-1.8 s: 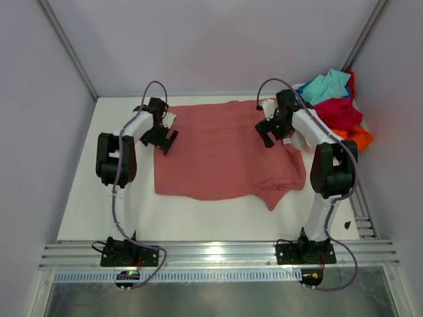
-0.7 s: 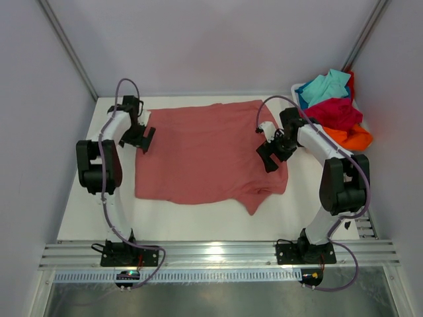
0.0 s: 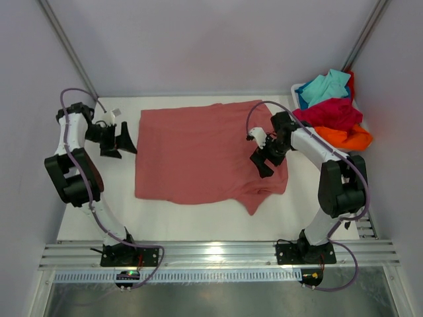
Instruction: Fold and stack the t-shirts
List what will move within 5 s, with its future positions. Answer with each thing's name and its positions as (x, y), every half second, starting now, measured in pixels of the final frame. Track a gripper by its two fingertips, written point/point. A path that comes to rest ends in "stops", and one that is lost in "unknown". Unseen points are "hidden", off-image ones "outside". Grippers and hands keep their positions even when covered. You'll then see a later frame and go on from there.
robot's left gripper: (123, 157)/(138, 152) (125, 180)/(138, 176) (123, 186)/(135, 182) (124, 179)/(136, 175) (120, 131)/(135, 128) (125, 122)/(144, 121) (132, 109)/(151, 110) (138, 109)/(156, 110) (144, 109)/(161, 110) (141, 110)/(159, 110) (141, 114)/(159, 114)
robot's right gripper: (261, 176)/(271, 161) (261, 178)/(270, 163) (257, 172)/(267, 158) (254, 165)/(266, 151) (253, 106)/(271, 92) (253, 110)/(270, 99) (260, 102)/(278, 94) (255, 106)/(272, 97) (258, 101)/(274, 92) (255, 101)/(271, 90) (249, 109)/(264, 99)

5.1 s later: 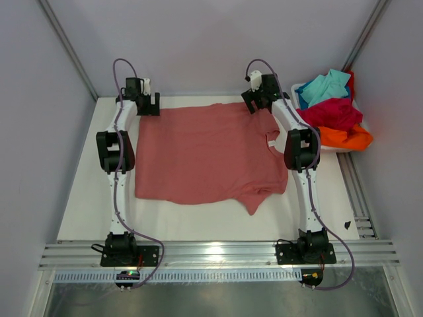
salmon red t-shirt: (210, 154) (210, 154) (211, 155) (211, 155) (211, 155) (212, 156) (214, 163) (214, 167) stops
robot's left gripper: (141, 114)/(159, 114) (142, 115)/(159, 116) (142, 117)/(159, 118) (151, 118)/(152, 118) (151, 114)/(151, 114) (151, 107)/(151, 107) (149, 126)/(149, 126) (140, 129)/(154, 138) (145, 121)/(160, 130) (151, 120)/(167, 125) (153, 135)/(169, 137)
robot's right gripper: (249, 108)/(265, 98) (254, 113)/(269, 103) (258, 118)/(272, 109) (260, 119)/(260, 119) (262, 115)/(262, 115) (267, 105)/(267, 105) (271, 126)/(271, 126) (261, 141)/(267, 125) (257, 135)/(268, 122) (251, 131)/(264, 119) (248, 131)/(261, 121)

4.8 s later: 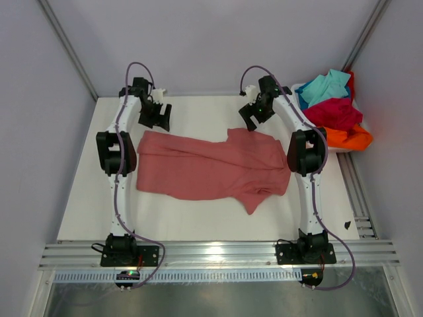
salmon red t-shirt: (215, 168) (215, 168) (215, 168) (215, 168) (215, 168) (215, 168) (215, 168) (215, 168) (215, 166) (213, 153) (212, 140)
robot's left gripper: (154, 128)/(169, 130) (147, 136)/(163, 138) (140, 128)/(156, 130) (143, 130)/(159, 131) (144, 130)/(159, 132) (148, 130)/(157, 131) (149, 135)/(150, 135) (149, 135)/(149, 135) (149, 135)/(149, 135) (145, 115)/(145, 115) (141, 93)/(141, 93)
robot's right gripper: (248, 130)/(262, 119) (247, 133)/(260, 122) (247, 134)/(260, 123) (246, 134)/(259, 124) (246, 133)/(259, 122) (246, 133)/(259, 122) (246, 134)/(259, 123) (248, 134)/(253, 129) (249, 137)/(249, 137) (256, 103)/(256, 103) (261, 86)/(261, 86)

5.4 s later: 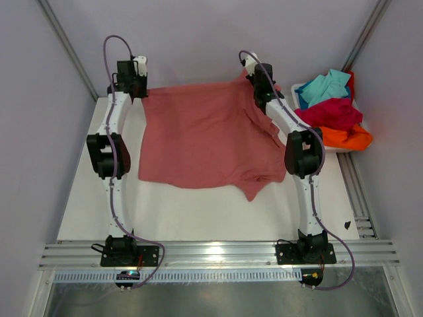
salmon red t-shirt: (212, 136) (214, 137) (214, 131) (214, 128) (216, 138) (216, 143) stops
robot's left gripper: (144, 92)/(145, 92) (149, 102)/(149, 102) (147, 91)/(147, 91) (148, 94)/(148, 94) (150, 106)/(150, 106) (142, 107)/(160, 115) (147, 120)/(164, 126) (149, 112)/(167, 116) (152, 119)/(169, 122) (152, 119)/(169, 123) (149, 129)/(166, 135)
robot's right gripper: (265, 77)/(265, 77) (266, 79)/(266, 79) (265, 66)/(265, 66) (265, 68)/(265, 68) (269, 89)/(269, 89) (253, 143)/(263, 134) (245, 129)/(257, 119) (251, 124)/(265, 115) (253, 132)/(267, 122) (250, 141)/(261, 130) (260, 161)/(269, 147)

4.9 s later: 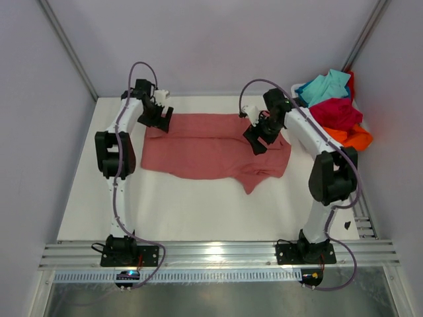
robot's left gripper: (152, 126)/(168, 131) (120, 137)/(138, 136) (115, 146)/(134, 143) (105, 153)/(124, 149) (105, 151)/(124, 146) (114, 130)/(134, 128) (108, 139)/(131, 139) (115, 156)/(136, 155) (122, 163)/(140, 165) (130, 165)/(146, 165) (137, 159)/(149, 160)
robot's right gripper: (255, 154)/(264, 141) (271, 175)/(285, 164) (315, 153)/(334, 146) (317, 164)/(337, 155) (312, 130)/(334, 121) (266, 150)/(282, 137) (277, 166)/(294, 153) (278, 179)/(295, 166) (273, 191)/(286, 176) (265, 193)/(275, 177) (261, 186)/(271, 171)

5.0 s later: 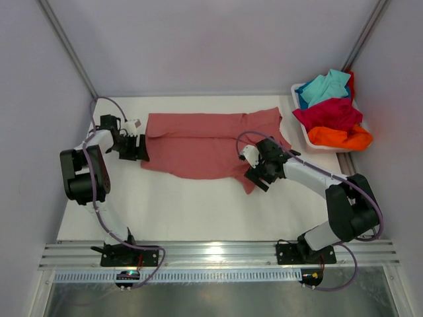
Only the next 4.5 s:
salmon red t-shirt: (215, 146) (216, 147) (217, 147) (217, 147) (216, 145) (214, 141) (213, 138) stops
robot's left gripper: (137, 159)/(149, 160) (149, 160)/(149, 160) (149, 156)/(149, 156) (150, 157)/(150, 157) (149, 158)/(149, 158) (149, 140)/(149, 140) (142, 130)/(142, 130) (141, 123)/(142, 123) (133, 149)/(150, 159) (136, 157)/(152, 167)
robot's right gripper: (261, 186)/(271, 171) (259, 186)/(269, 171) (249, 201)/(255, 183) (253, 185)/(253, 184) (250, 168)/(250, 168) (247, 147)/(247, 146) (245, 141)/(245, 141) (243, 120)/(243, 120) (243, 119)/(243, 119) (242, 123)/(243, 123)

